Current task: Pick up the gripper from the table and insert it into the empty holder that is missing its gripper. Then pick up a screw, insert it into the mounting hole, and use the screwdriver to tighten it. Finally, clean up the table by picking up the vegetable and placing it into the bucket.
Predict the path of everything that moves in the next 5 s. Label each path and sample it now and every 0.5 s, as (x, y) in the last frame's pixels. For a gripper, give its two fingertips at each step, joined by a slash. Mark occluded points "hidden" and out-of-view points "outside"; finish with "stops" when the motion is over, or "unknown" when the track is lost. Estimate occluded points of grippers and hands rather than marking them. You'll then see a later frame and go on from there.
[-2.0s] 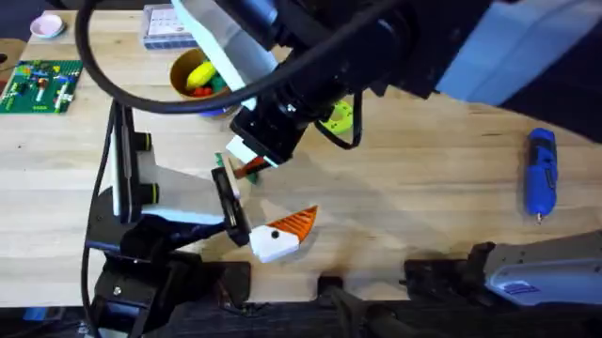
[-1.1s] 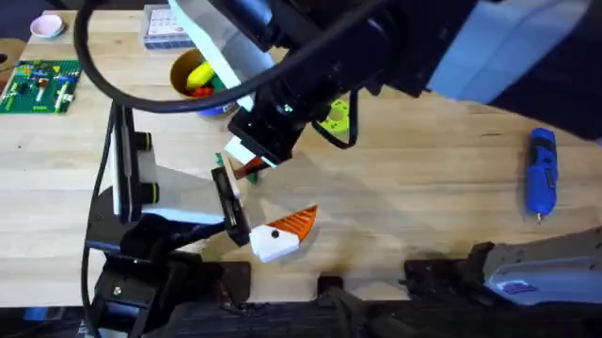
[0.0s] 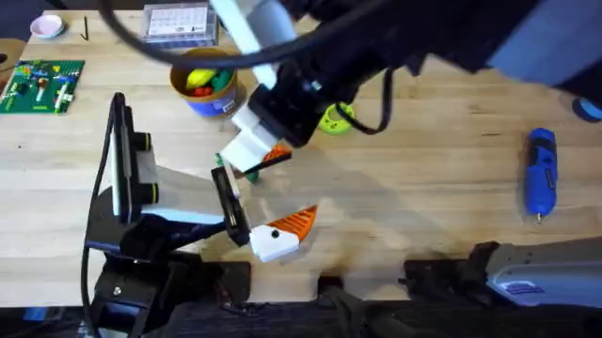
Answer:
small black screw: hidden (249, 164) (255, 180) stops
left gripper: (292, 154)/(317, 206) (296, 163)/(312, 195) (303, 178)/(304, 180) stops
right gripper: (238, 150)/(243, 154) (353, 65)/(357, 70) (461, 2)/(465, 8) outside (586, 104)/(600, 120) (563, 125)/(596, 142) (541, 140)/(579, 155) (523, 142)/(560, 158) (521, 146)/(555, 160) stops

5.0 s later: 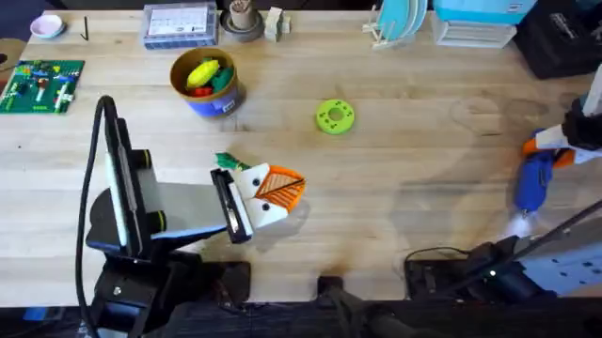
blue electric screwdriver: (535, 172) (535, 135) (527, 68) (505, 24) (443, 40) (327, 61) (264, 73) (246, 79) (238, 83) (234, 83) (233, 83)
right gripper: (523, 150)/(552, 165) (527, 110)/(557, 125) (530, 26)/(559, 43) outside (442, 4)/(465, 0) (315, 29)/(343, 2) (240, 50)/(268, 11) (219, 69)/(245, 25) (211, 79)/(235, 34) (206, 83)/(230, 38) (205, 84)/(229, 39)

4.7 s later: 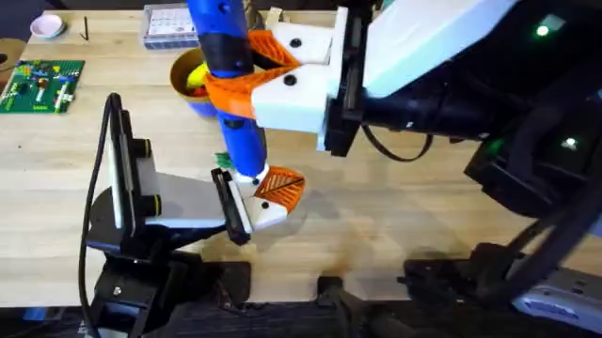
blue electric screwdriver: (233, 83) (233, 83) (234, 84) (235, 86) (242, 73) (277, 66) (327, 70) (378, 74) (391, 80) (394, 87) (395, 88)
small black screw: (256, 182) (256, 182) (256, 182) (256, 183) (256, 183) (256, 182) (256, 182) (256, 182) (256, 182) (256, 182) (249, 160)
left gripper: (304, 177)/(305, 180) (304, 177)/(305, 180) (304, 177)/(305, 180) (304, 179)/(305, 182) (305, 180)/(306, 183) (305, 180)/(306, 183) (305, 180)/(306, 183) (305, 179)/(306, 182) (305, 179)/(306, 182) (305, 178)/(306, 181) (296, 160)/(315, 204)
right gripper: (205, 84)/(229, 39) (205, 84)/(229, 39) (206, 86)/(229, 41) (207, 88)/(230, 44) (214, 68)/(239, 25) (251, 57)/(276, 22) (305, 61)/(327, 39) (359, 66)/(378, 56) (372, 75)/(387, 65) (374, 86)/(384, 73) (380, 65)/(393, 49)

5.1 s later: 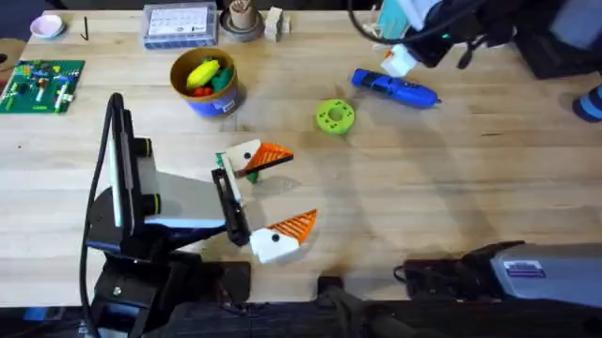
green toy vegetable: (237, 167) (237, 167) (237, 167) (237, 167) (237, 167) (237, 167) (237, 167) (238, 168) (239, 170) (237, 163) (223, 121)
left gripper: (293, 156)/(317, 209) (294, 160)/(315, 207) (256, 145)/(292, 176) (218, 129)/(269, 146) (190, 123)/(251, 124) (204, 151)/(254, 136) (217, 178)/(257, 147) (224, 180)/(254, 154) (230, 175)/(249, 159) (231, 162)/(242, 155) (216, 120)/(227, 113)
right gripper: (382, 59)/(395, 42) (437, 18)/(451, 7) (439, 18)/(452, 7) (441, 19)/(453, 7) (442, 19)/(453, 7) (441, 20)/(452, 8) stops

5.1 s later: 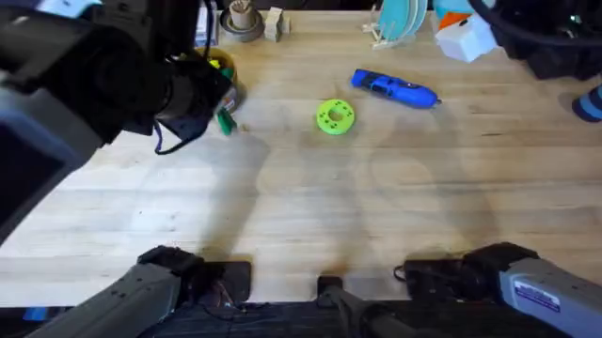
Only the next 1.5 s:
green toy vegetable: (220, 113) (189, 74) (196, 80) (197, 82)
left gripper: (214, 112)/(224, 105) (183, 74)/(194, 67) (188, 85)/(204, 71) (179, 101)/(218, 58)

